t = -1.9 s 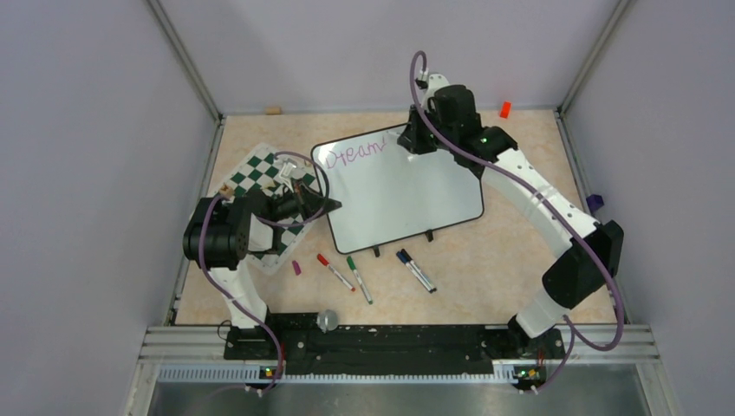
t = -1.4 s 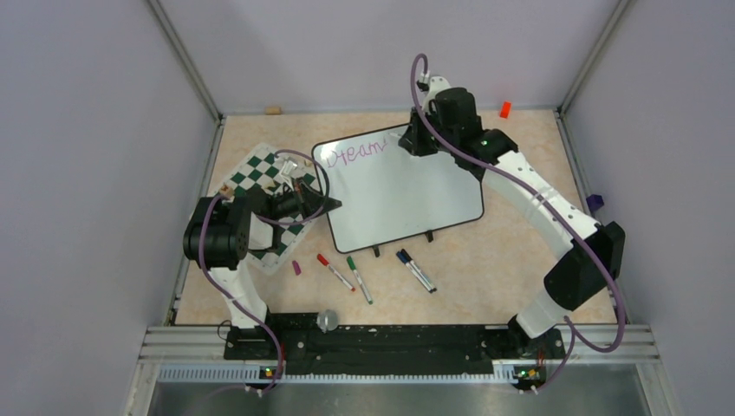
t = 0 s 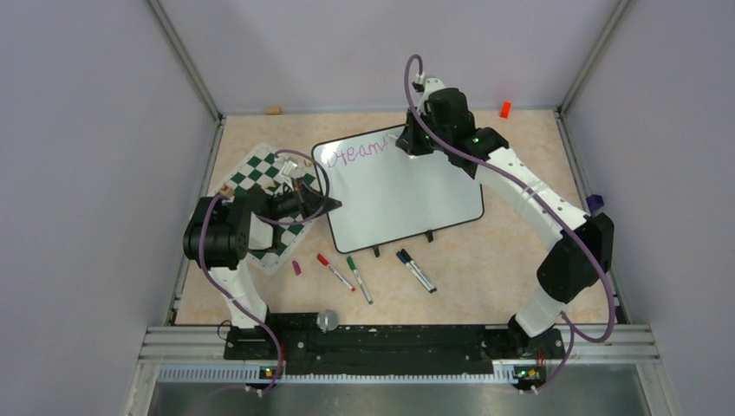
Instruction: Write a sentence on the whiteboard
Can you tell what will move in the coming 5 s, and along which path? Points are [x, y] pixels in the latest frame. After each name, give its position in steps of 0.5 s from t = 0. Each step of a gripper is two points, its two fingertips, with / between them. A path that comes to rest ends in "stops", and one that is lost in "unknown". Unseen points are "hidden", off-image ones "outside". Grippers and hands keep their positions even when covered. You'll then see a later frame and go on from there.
purple marker: [396, 139] [395, 137] [393, 137] [394, 144] [397, 148] [399, 150] [399, 150] [409, 136] [417, 136] [420, 138] [422, 143]
robot's right gripper: [400, 142]/[401, 142] [399, 140]/[400, 140] [397, 141]/[398, 141] [397, 150]/[398, 149] [401, 151]/[403, 150] [404, 156]/[406, 156] [400, 156]/[401, 156] [414, 139]/[415, 138] [421, 139]/[423, 139] [424, 142]/[426, 142] [426, 147]/[428, 146]

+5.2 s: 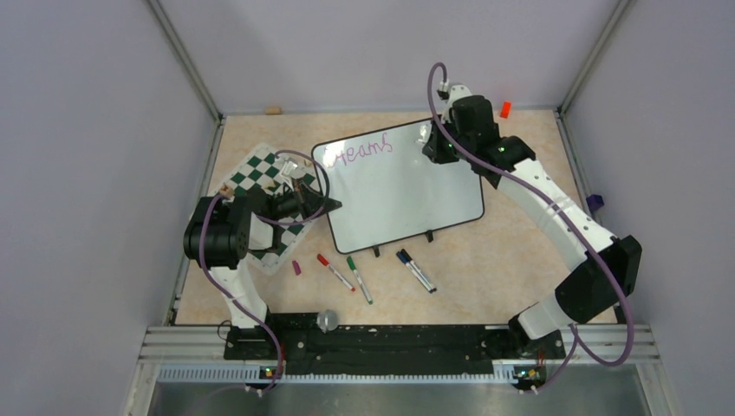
purple marker: [423, 145] [420, 144] [418, 143] [400, 155] [383, 167] [375, 171] [370, 172] [369, 175] [368, 178] stops
robot's right gripper: [427, 149]/[428, 149] [420, 146]/[421, 146] [420, 145]/[422, 145] [407, 154]/[409, 153] [384, 169]/[386, 169] [373, 173]/[374, 172] [371, 174]/[373, 173] [370, 177]/[372, 176] [370, 179]/[371, 178] stops

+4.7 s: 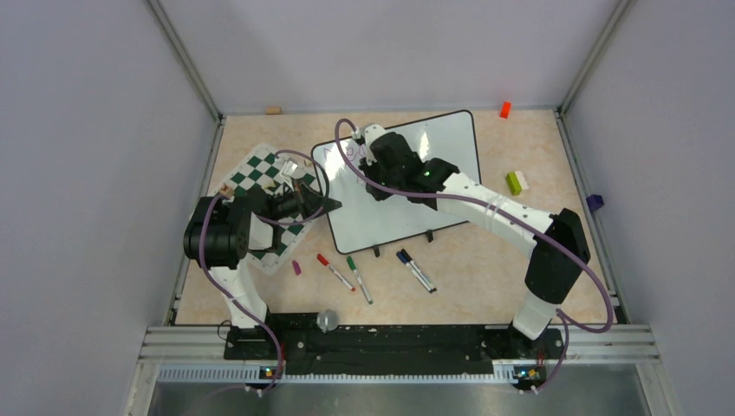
purple marker: [366, 183] [365, 179] [366, 174] [367, 174] [371, 176] [374, 179] [380, 173] stops
robot's right gripper: [370, 187]/[372, 186] [369, 182]/[371, 181] [370, 175]/[371, 174] [371, 176]/[373, 175] [377, 180]/[378, 179] [379, 183]/[380, 182] [383, 174]/[385, 174] stops

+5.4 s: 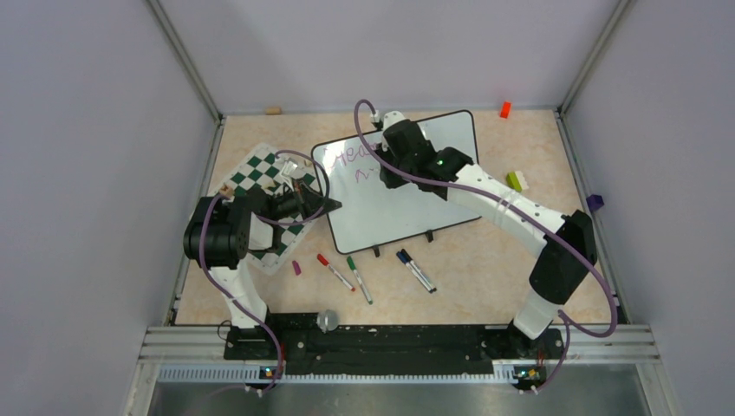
purple marker: [380, 174] [379, 170] [378, 169] [381, 176] [388, 171] [391, 165] [390, 166] [396, 167] [396, 162] [393, 166] [396, 172]
robot's right gripper: [384, 175]/[386, 174] [386, 171]/[387, 171] [380, 170]/[382, 169] [384, 182]/[385, 181] [390, 175]/[391, 174] [395, 167]/[396, 166] [393, 168]/[395, 167] [401, 169]/[403, 168] [400, 164]/[402, 164] [395, 165]/[397, 165] [401, 176]/[402, 176]

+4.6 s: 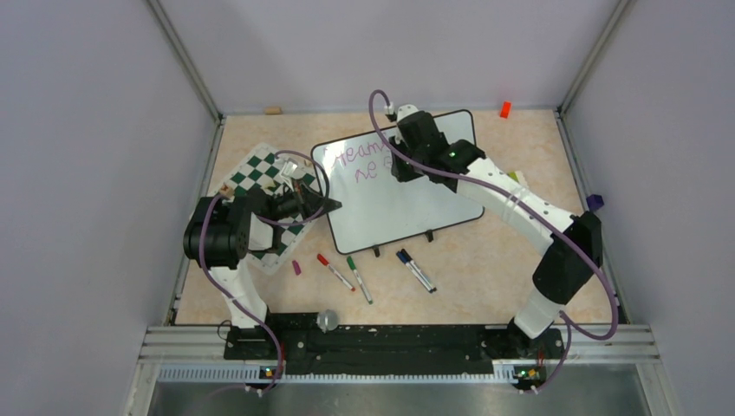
purple marker: [392, 168] [397, 173] [407, 158] [408, 159] [408, 162] [407, 164] [406, 165] [407, 170] [409, 170] stops
robot's right gripper: [395, 170]/[397, 170] [401, 176]/[403, 175] [409, 162]/[411, 161] [412, 160]/[414, 160] [410, 165]/[412, 165] [411, 166]/[413, 166] [408, 167]/[410, 167] [411, 172]/[413, 172] [410, 158]/[411, 158] [413, 169]/[415, 169] [415, 167]/[417, 167]

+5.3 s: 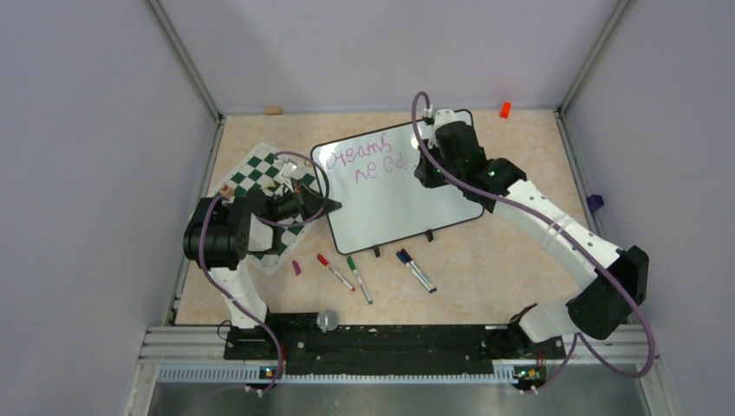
purple marker: [417, 170] [404, 189] [399, 192] [393, 194] [390, 195] [389, 193] stops
robot's right gripper: [418, 172]/[419, 172] [404, 190]/[406, 190] [400, 199]/[402, 198] [393, 199]/[395, 198] [389, 190]/[391, 190] [390, 192]/[392, 191] [390, 189]/[391, 188] [387, 192]/[388, 191] [389, 195]/[391, 194] [391, 193]/[393, 192] [391, 189]/[392, 188]

